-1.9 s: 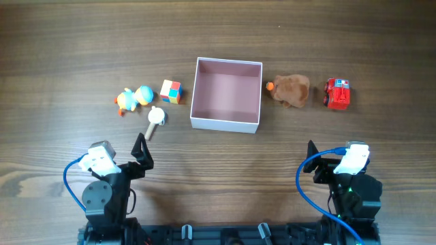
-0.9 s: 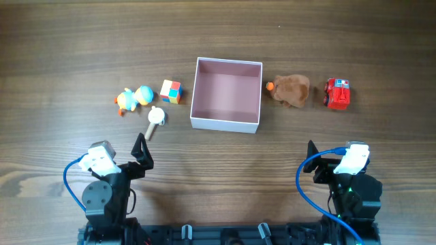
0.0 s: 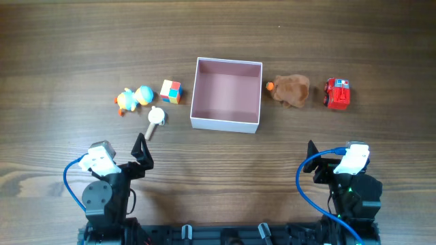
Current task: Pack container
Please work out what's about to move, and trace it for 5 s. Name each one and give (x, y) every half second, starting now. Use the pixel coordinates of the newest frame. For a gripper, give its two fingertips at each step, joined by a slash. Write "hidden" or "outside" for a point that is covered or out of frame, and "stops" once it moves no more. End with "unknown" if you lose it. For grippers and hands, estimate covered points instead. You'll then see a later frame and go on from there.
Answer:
brown plush animal: (289, 91) (289, 91) (289, 91) (289, 91) (289, 91) (289, 91) (289, 91) (289, 91) (291, 91) (293, 91) (278, 90)
robot's left gripper: (110, 142)/(141, 135) (110, 142)/(141, 135) (110, 142)/(141, 135) (111, 142)/(143, 135) (116, 135)/(148, 132) (110, 96)/(143, 86) (113, 88)/(144, 76) (107, 90)/(139, 78) stops
robot's right gripper: (311, 142)/(345, 145) (311, 142)/(345, 145) (311, 142)/(345, 145) (310, 141)/(343, 143) (295, 137)/(320, 134) (310, 111)/(343, 117) (302, 82)/(333, 86) (278, 87)/(310, 88) (279, 88)/(304, 92) (292, 89)/(293, 89) (300, 69)/(303, 70)

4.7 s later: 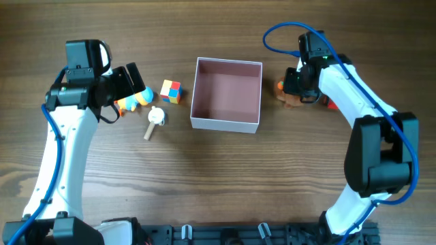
white box with pink interior: (227, 95) (227, 95) (227, 95) (227, 95) (227, 95) (227, 95) (227, 95) (233, 97) (239, 99) stops
brown plush animal: (294, 91) (268, 88) (242, 86) (216, 83) (217, 85) (219, 87) (220, 89) (225, 91) (230, 94) hidden (228, 90)
robot's right gripper: (294, 89)/(296, 89) (276, 55)/(280, 56) (222, 78)/(226, 78) (210, 83)/(227, 84) (209, 77)/(236, 75) (224, 86)/(250, 84) (247, 101)/(248, 101) (270, 101)/(270, 101) (249, 88)/(250, 88) (222, 136)/(223, 136) (214, 132)/(215, 132)

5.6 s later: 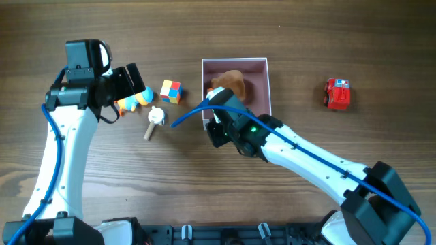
red toy truck: (337, 93) hidden (337, 93) (337, 93) (337, 93) (337, 93) (328, 86) (305, 69) (277, 66) (255, 78) (256, 83)
robot's right gripper: (212, 125)/(216, 123) (288, 70)/(327, 72) (333, 76)/(367, 88) (326, 92)/(354, 96) (326, 102)/(345, 104) (327, 96)/(346, 99) (332, 93)/(346, 95) (326, 74)/(341, 76) (260, 71)/(276, 72) (250, 82)/(265, 82) (250, 88)/(264, 88)

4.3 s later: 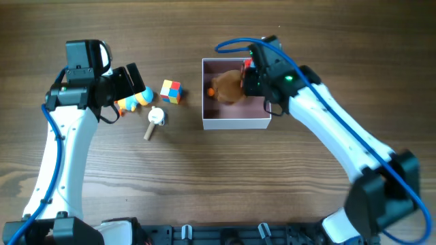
red toy truck: (254, 76) (255, 81) (256, 86) stops
robot's left gripper: (107, 90)/(139, 78) (107, 90)/(139, 78) (107, 90)/(139, 78) (107, 90)/(139, 78) (122, 105)/(152, 91) (139, 77)/(176, 75) (151, 86)/(183, 92) (155, 79)/(186, 86) (160, 91)/(183, 97) (162, 91)/(180, 95) (163, 95)/(177, 98)
robot's right gripper: (248, 80)/(263, 81) (250, 83)/(265, 84) (245, 84)/(268, 81) (303, 52)/(345, 57) (387, 75)/(418, 102) (367, 89)/(392, 115) (365, 90)/(390, 115) (365, 90)/(390, 115) (369, 83)/(393, 109) stops

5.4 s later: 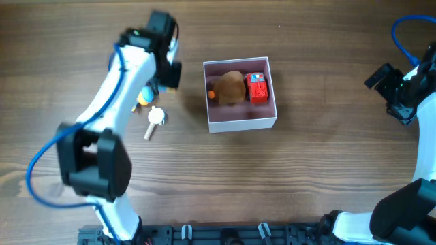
multicolored puzzle cube: (167, 81) hidden hidden hidden hidden hidden (261, 108) stops
robot's left gripper: (159, 79)/(174, 81) (220, 78)/(237, 79) (249, 110)/(265, 110) (250, 111)/(265, 109) (255, 112)/(271, 110) (252, 112)/(272, 111) (175, 87)/(211, 88) (122, 82)/(149, 83) (140, 91)/(160, 85) (143, 100)/(157, 95) (137, 101)/(146, 98)

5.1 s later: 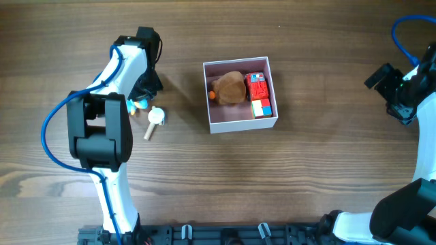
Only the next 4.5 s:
blue and orange toy duck: (133, 101) hidden hidden hidden (230, 110) hidden (232, 114) stops
robot's left gripper: (140, 100)/(143, 100) (147, 89)/(148, 89) (208, 85)/(209, 85) (237, 99)/(238, 99) (232, 110)/(234, 110) (213, 116)/(244, 110) (217, 104)/(250, 100) (151, 97)/(183, 101) (137, 120)/(159, 124) (137, 123)/(156, 126)

